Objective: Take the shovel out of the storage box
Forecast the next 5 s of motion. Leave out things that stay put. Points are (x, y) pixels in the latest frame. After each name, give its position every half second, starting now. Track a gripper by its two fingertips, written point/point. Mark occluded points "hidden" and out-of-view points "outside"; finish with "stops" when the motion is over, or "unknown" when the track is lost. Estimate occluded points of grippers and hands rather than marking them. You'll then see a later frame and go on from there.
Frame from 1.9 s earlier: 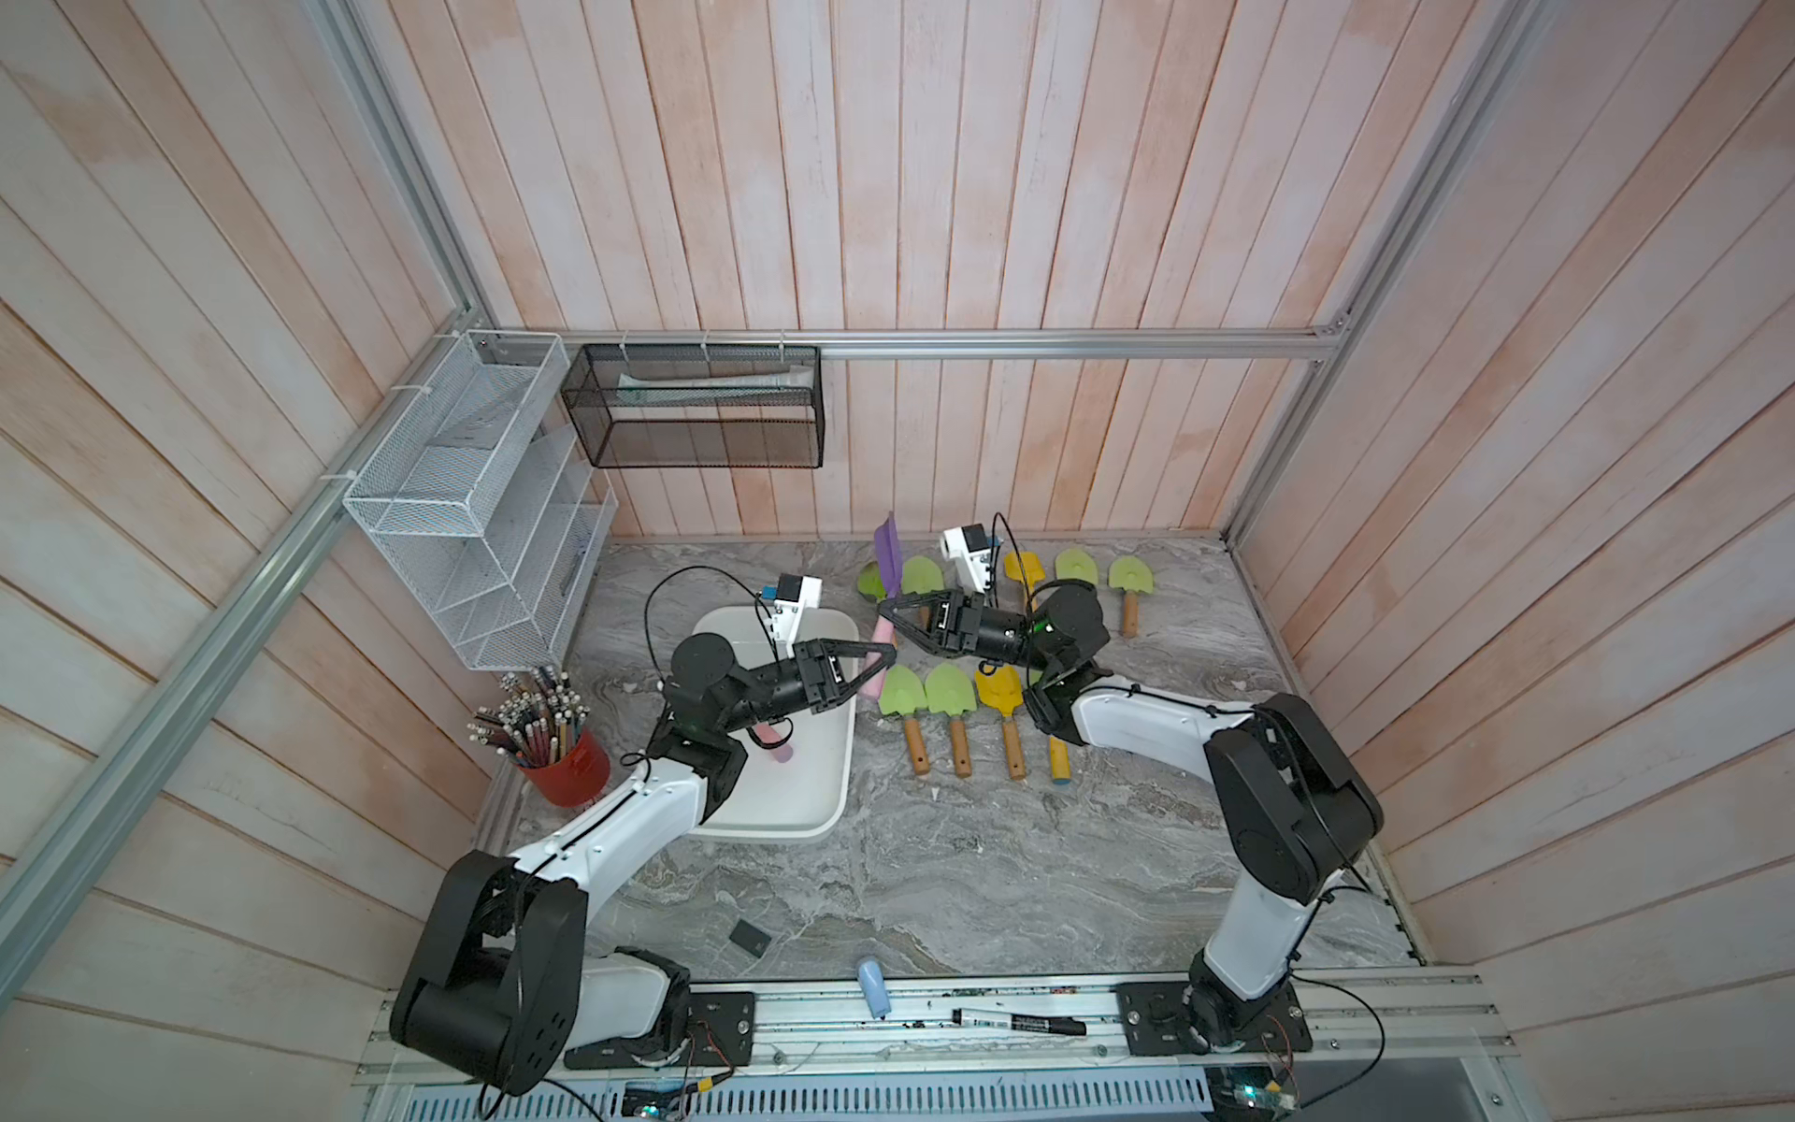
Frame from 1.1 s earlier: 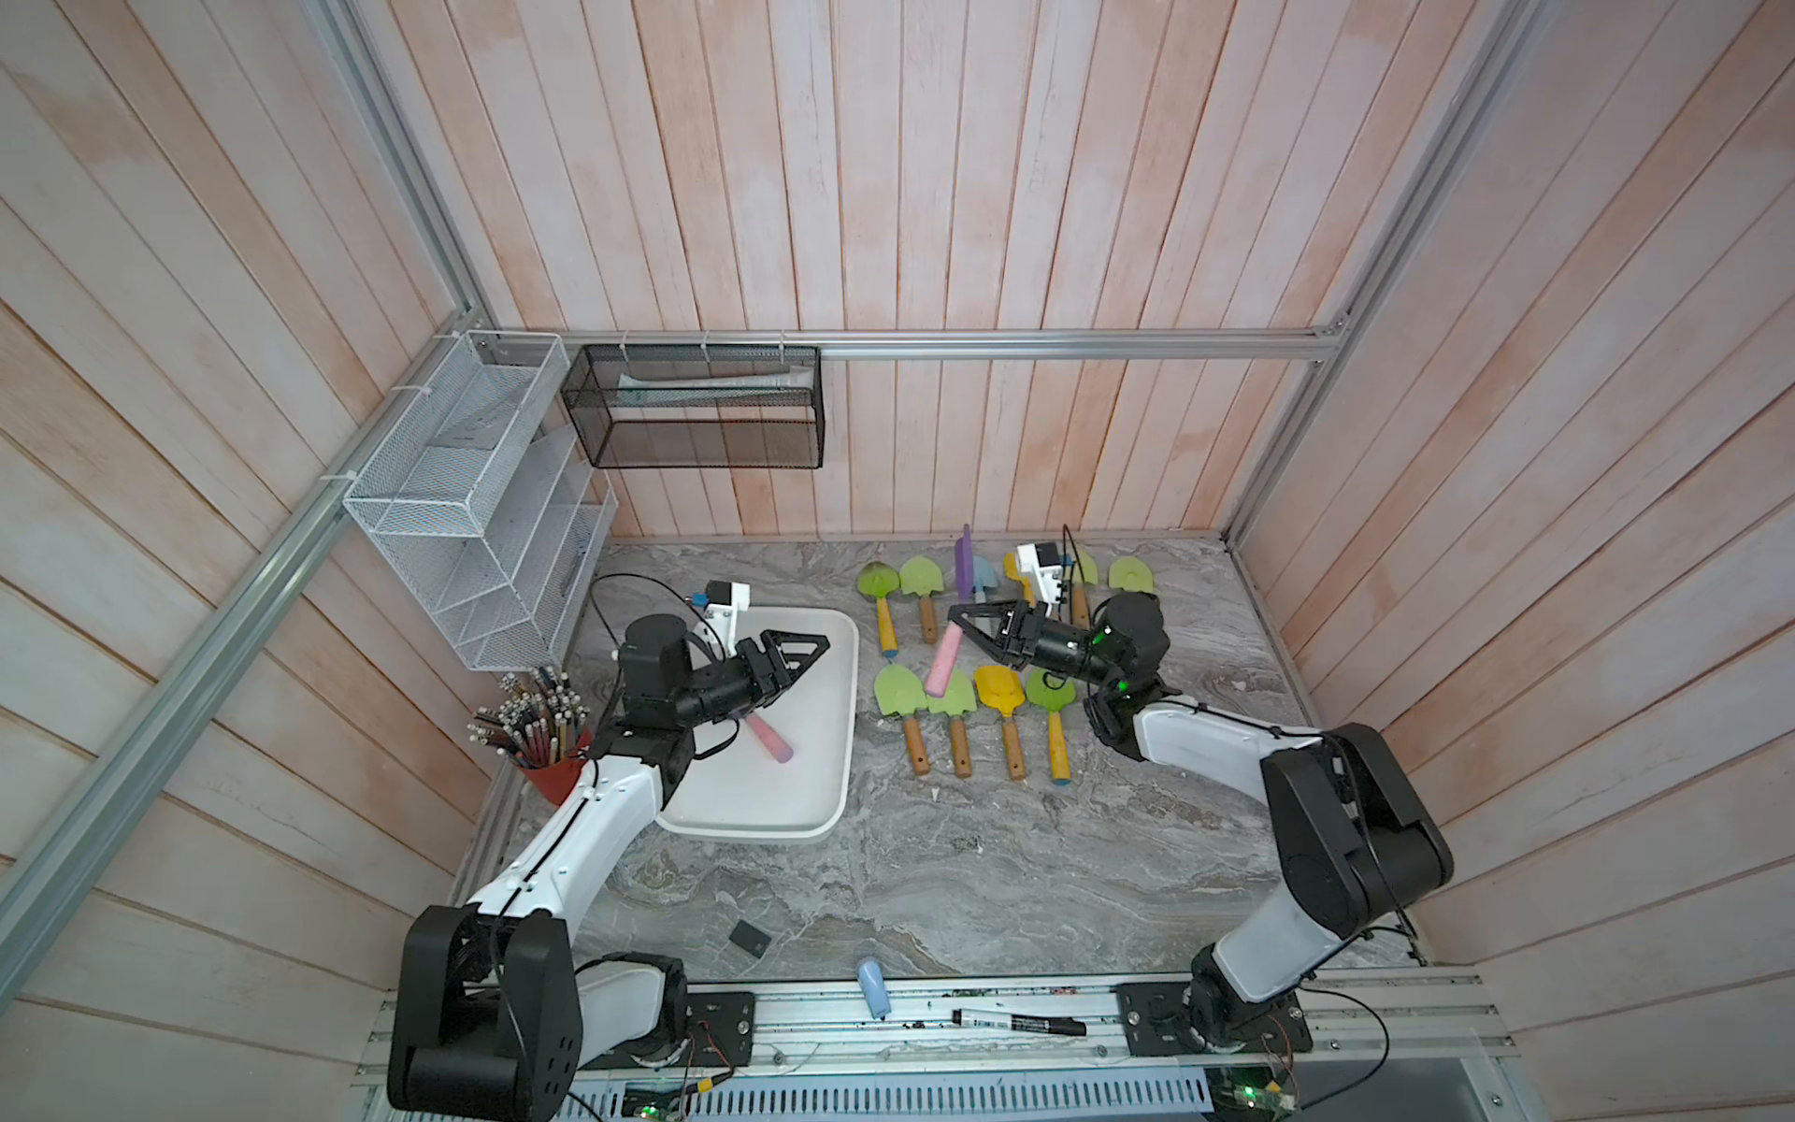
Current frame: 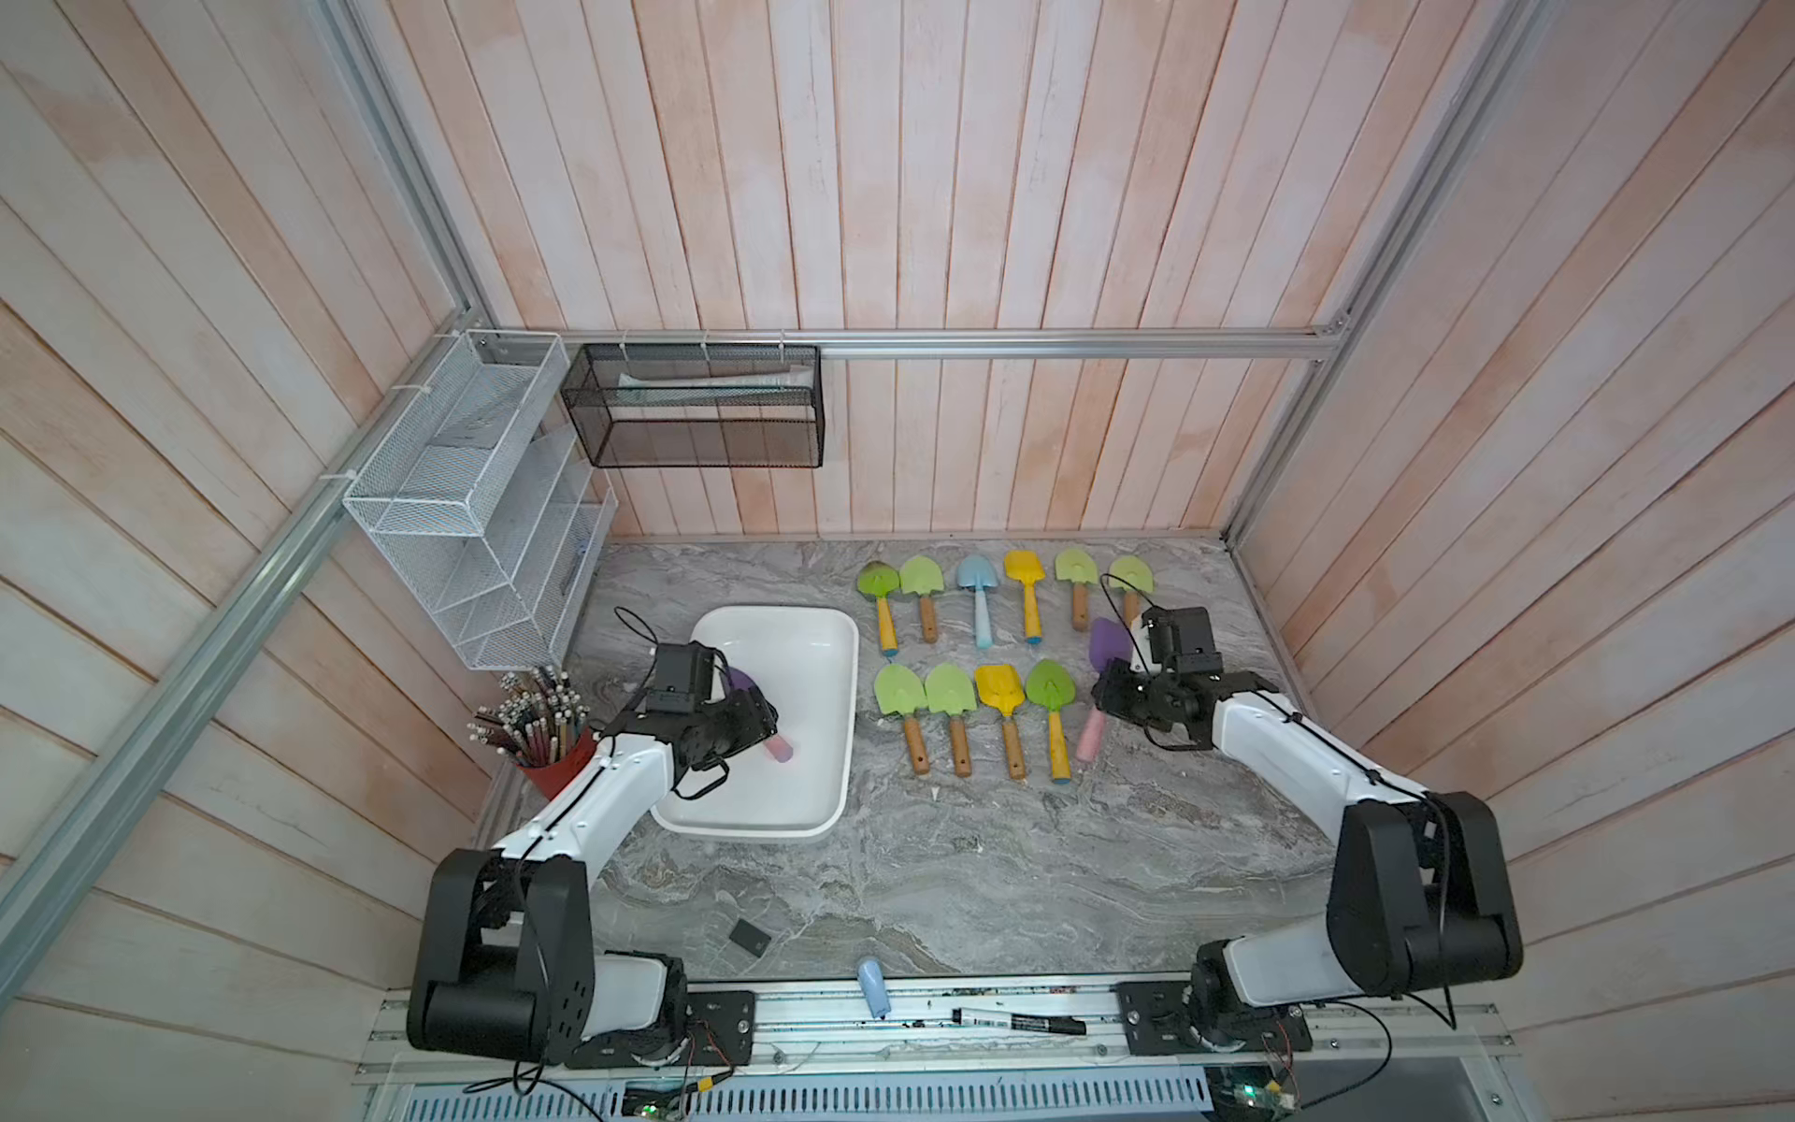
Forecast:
purple square shovel with pink handle: (1102, 684) (1097, 715) stops
purple pointed shovel with pink handle: (749, 712) (757, 712) hidden hidden hidden (754, 696) (786, 644) (819, 606) (841, 600) (861, 600) (883, 602)
robot's left gripper: (736, 736)/(775, 715) (744, 750)/(786, 731) (738, 754)/(776, 741) (730, 754)/(765, 743) (739, 762)/(767, 754) (747, 762)/(763, 758) (784, 706)/(799, 702) (823, 667)/(833, 662) (847, 660)/(851, 655) (865, 660)/(867, 656) (890, 668)/(891, 664)
robot's right gripper: (1096, 691)/(1106, 696) (1097, 721)/(1109, 724) (1095, 724)/(1110, 728) (1095, 706)/(1122, 712) (1101, 683)/(1129, 689) (1095, 681)/(1122, 687) (1064, 657)/(1091, 663) (998, 636)/(1021, 641) (942, 630)/(956, 633) (924, 627)/(931, 629) (893, 617)/(894, 619)

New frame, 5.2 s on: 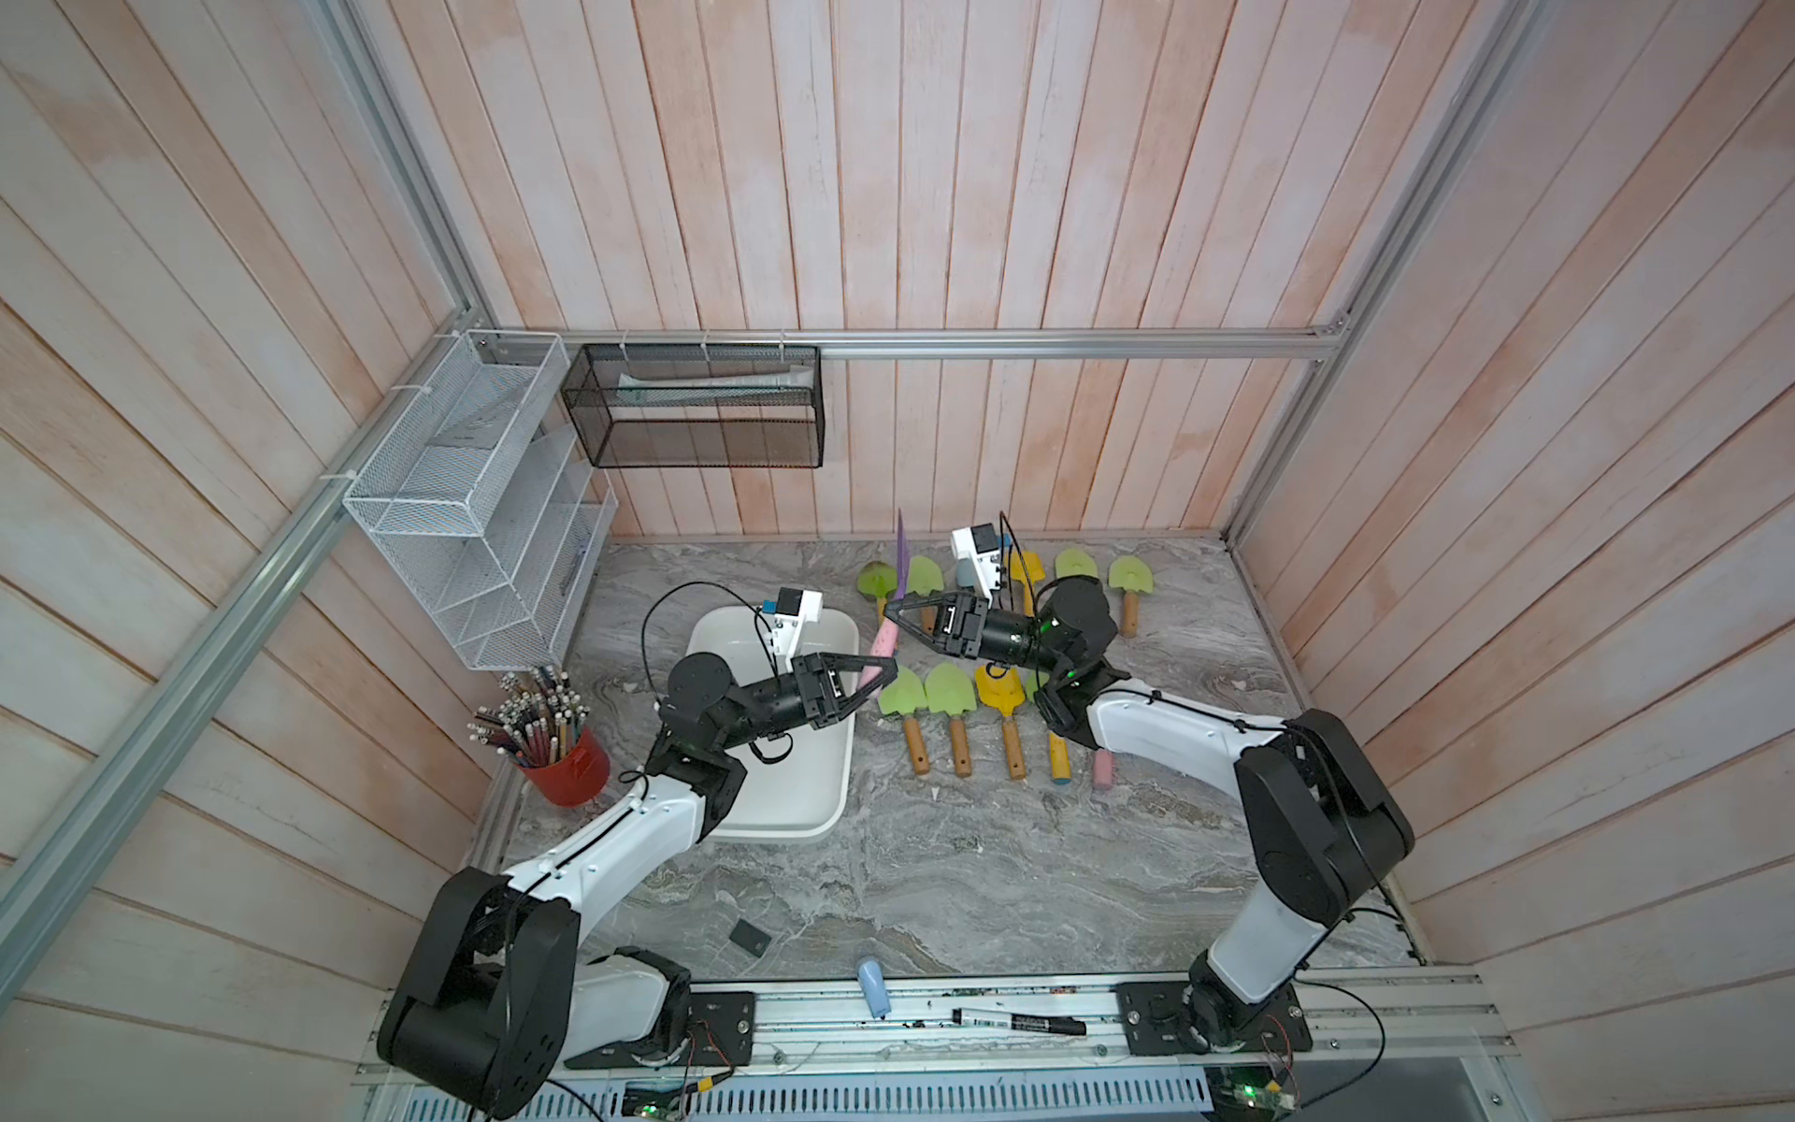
purple pointed shovel with pink handle: (892, 603) (893, 602) (961, 590) (1057, 607) (1121, 666) (1149, 711) stops
robot's left gripper: (894, 670)/(895, 666) (895, 675)/(899, 668) (824, 675)/(848, 662) (754, 702)/(797, 677) (727, 700)/(773, 672) (712, 702)/(758, 672) (699, 698)/(746, 668) (682, 703)/(729, 670) (654, 700)/(708, 660) (640, 669)/(705, 650) (645, 680)/(712, 673)
robot's right gripper: (886, 609)/(885, 611) (882, 608)/(880, 610) (954, 587)/(954, 590) (1056, 603)/(1060, 607) (1118, 678)/(1129, 684) (1152, 716)/(1165, 720) (1149, 717)/(1161, 721) (1143, 712)/(1163, 719) (1140, 670)/(1190, 689) (1157, 643)/(1213, 667) (1181, 636)/(1243, 658)

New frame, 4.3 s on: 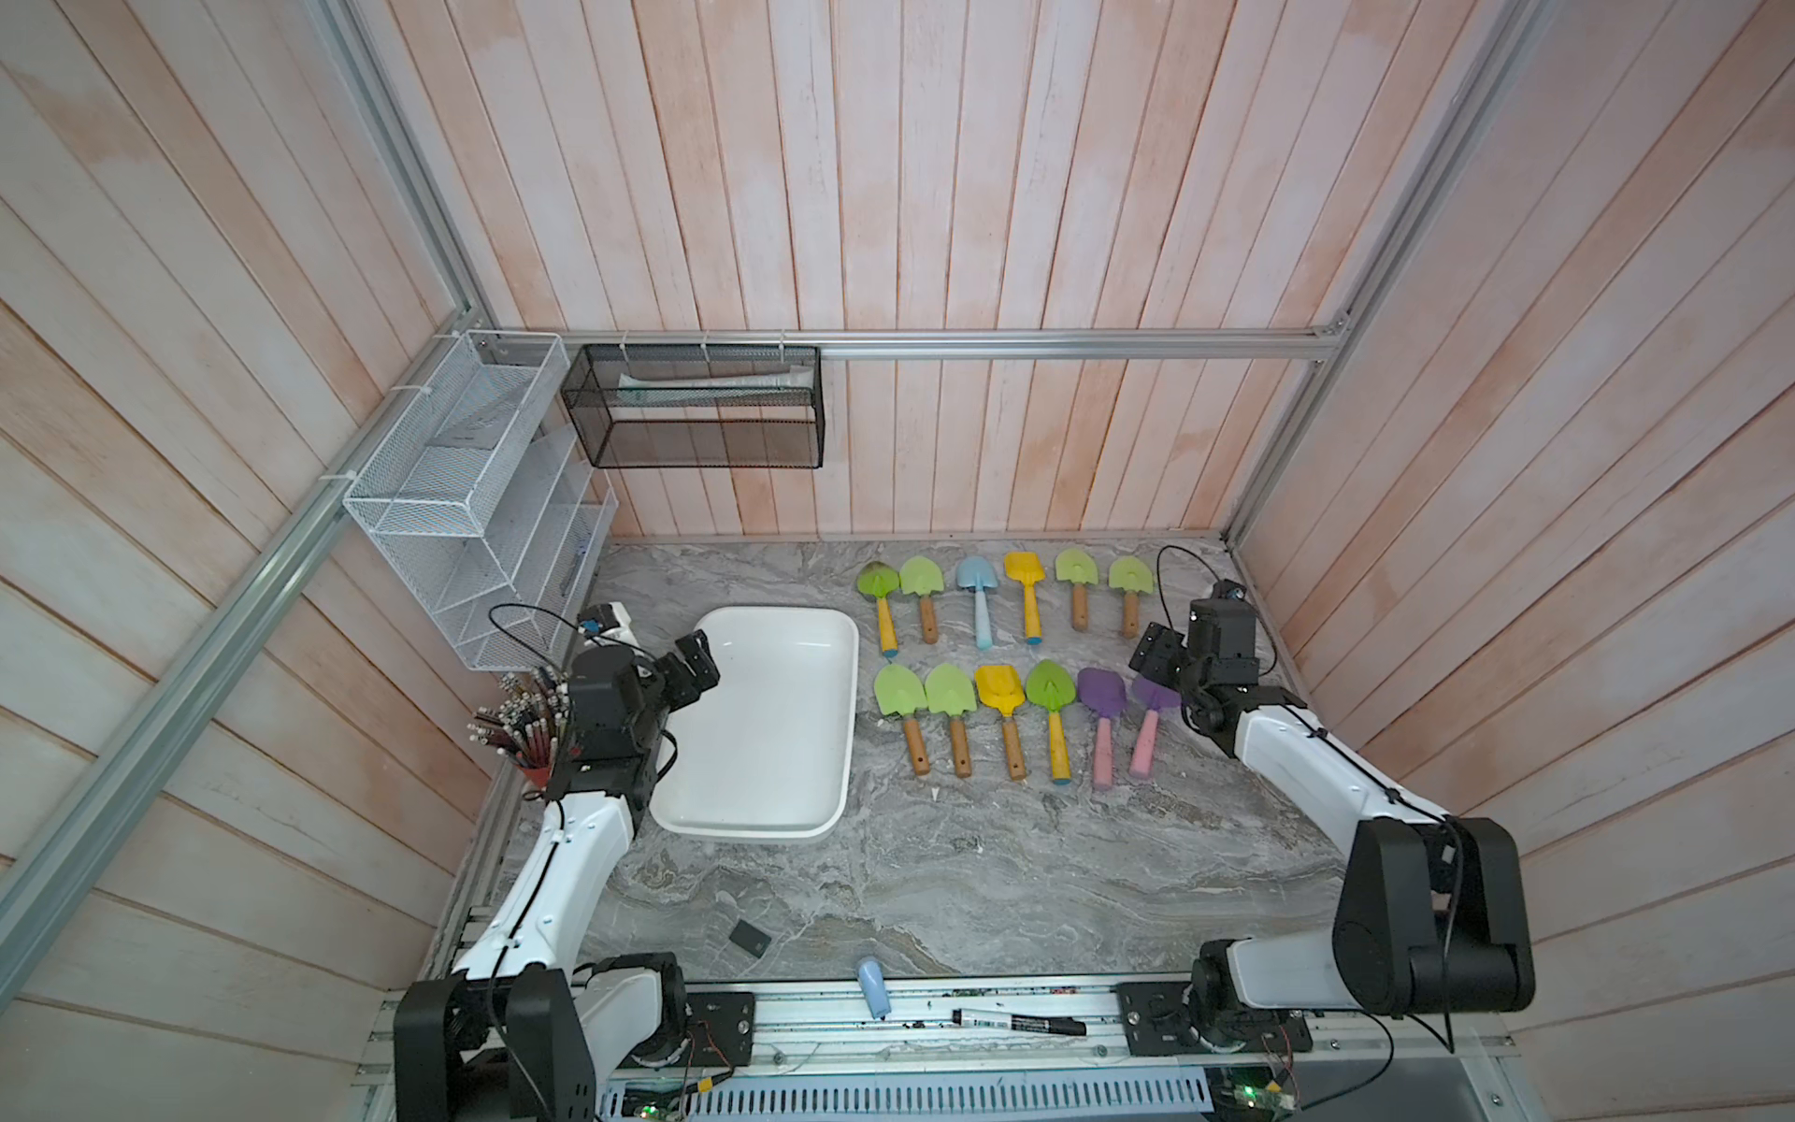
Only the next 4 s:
robot's left gripper: (641, 664)/(702, 636) (640, 676)/(708, 667) (660, 693)/(725, 694) (676, 675)/(740, 685) stops
robot's right gripper: (1147, 638)/(1201, 661) (1178, 639)/(1237, 664) (1186, 634)/(1249, 654) (1184, 642)/(1247, 659) (1185, 661)/(1246, 677) (1164, 683)/(1222, 693) (1148, 681)/(1206, 685) stops

